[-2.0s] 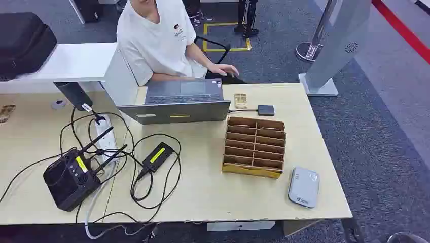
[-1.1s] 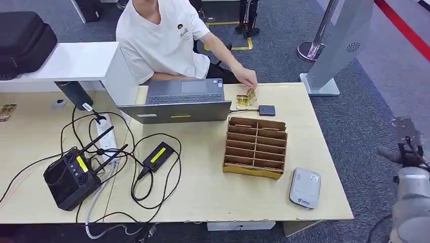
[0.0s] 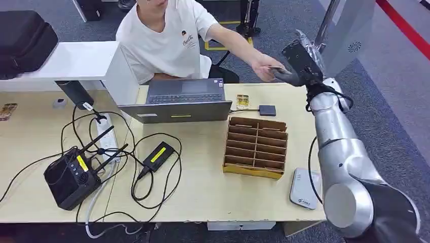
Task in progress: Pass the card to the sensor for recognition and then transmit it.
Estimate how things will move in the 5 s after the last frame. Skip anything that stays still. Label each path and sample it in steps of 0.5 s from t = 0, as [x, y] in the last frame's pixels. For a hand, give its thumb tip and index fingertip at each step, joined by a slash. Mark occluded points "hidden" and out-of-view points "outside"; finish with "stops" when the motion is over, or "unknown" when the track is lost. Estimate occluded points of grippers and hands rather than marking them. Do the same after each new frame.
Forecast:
yellow printed card: [277, 68] [277, 66] [294, 84] [311, 101] [331, 120] [340, 139] [328, 157] [319, 168] [311, 168] [310, 117] [288, 55]
right robot hand: [272, 71]/[298, 32] [279, 68]/[284, 58] [296, 85]/[299, 75] [312, 102]/[315, 92] [331, 121]/[334, 111] [340, 140]/[343, 130] [328, 157]/[330, 148] [318, 168]/[320, 158] [311, 168]/[312, 158] [310, 119]/[312, 108] [292, 57]/[291, 46]
human hand on the left: [276, 68]/[273, 76] [273, 67]/[270, 75] [270, 77]/[270, 82] [267, 87]/[271, 90] [265, 93]/[271, 94] [266, 93]/[272, 94] [265, 93]/[272, 94] [265, 93]/[271, 94] [265, 93]/[271, 94] [266, 93]/[272, 94] [261, 89]/[269, 87]

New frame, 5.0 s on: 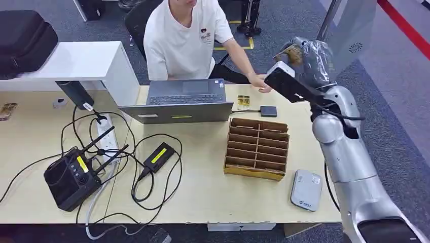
yellow printed card: [288, 55] [257, 59] [251, 76] [245, 92] [242, 102] stops
right robot hand: [292, 57]/[291, 46] [257, 63]/[259, 52] [256, 78]/[264, 51] [256, 92]/[268, 49] [260, 113]/[276, 63] [271, 145]/[286, 100] [278, 172]/[292, 131] [271, 184]/[280, 143] [267, 188]/[273, 152] [270, 182]/[273, 158] [272, 176]/[272, 163]
human hand on the left: [261, 89]/[269, 87] [253, 56]/[251, 66] [246, 75]/[248, 82] [240, 93]/[246, 97] [237, 105]/[244, 107] stops

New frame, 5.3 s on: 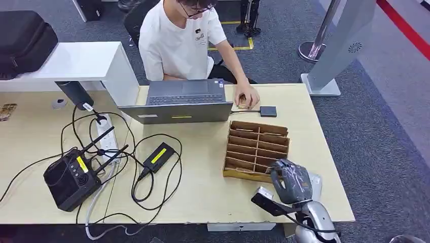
yellow printed card: hidden hidden [271, 154] [268, 135] [264, 103] [259, 71] [264, 74] [263, 72] [253, 63] [246, 60] [244, 65]
right robot hand: [273, 173]/[272, 166] [273, 165]/[273, 157] [273, 157]/[274, 147] [270, 135]/[271, 125] [264, 105]/[265, 94] [257, 74]/[259, 64] [262, 77]/[264, 67] [262, 75]/[262, 65] [251, 67]/[252, 57] [244, 64]/[244, 53] [245, 65]/[245, 48]
human hand on the left: [237, 105]/[247, 107] [237, 105]/[247, 107] [237, 105]/[247, 107] [237, 105]/[247, 107] [238, 104]/[248, 107] [239, 104]/[248, 107] [239, 102]/[247, 105] [239, 101]/[247, 104] [240, 100]/[248, 101] [241, 83]/[245, 88] [241, 65]/[242, 77]

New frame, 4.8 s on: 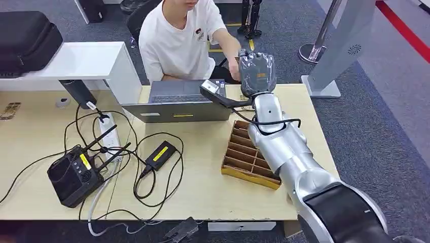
yellow printed card: [245, 60] [244, 74] [244, 88] [247, 100] stops
right robot hand: [243, 63]/[243, 53] [247, 68]/[248, 41] [266, 72]/[269, 32] [349, 89]/[357, 55] [414, 140]/[428, 117] outside outside outside outside outside outside
human hand on the left: [241, 60]/[240, 74] [242, 71]/[246, 81] [244, 82]/[251, 89] [242, 93]/[253, 99] [239, 101]/[250, 107] [239, 102]/[249, 108] [239, 103]/[249, 108] [239, 103]/[250, 107] [239, 103]/[250, 107] [226, 88]/[235, 92] [189, 35]/[194, 36]

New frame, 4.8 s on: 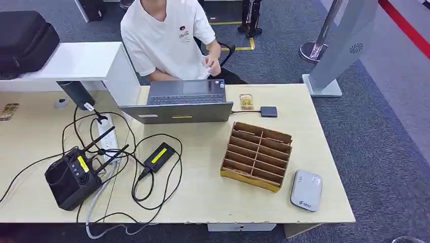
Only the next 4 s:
human hand on the left: [207, 66]/[211, 71] [171, 3]/[177, 0] outside outside outside outside outside outside outside

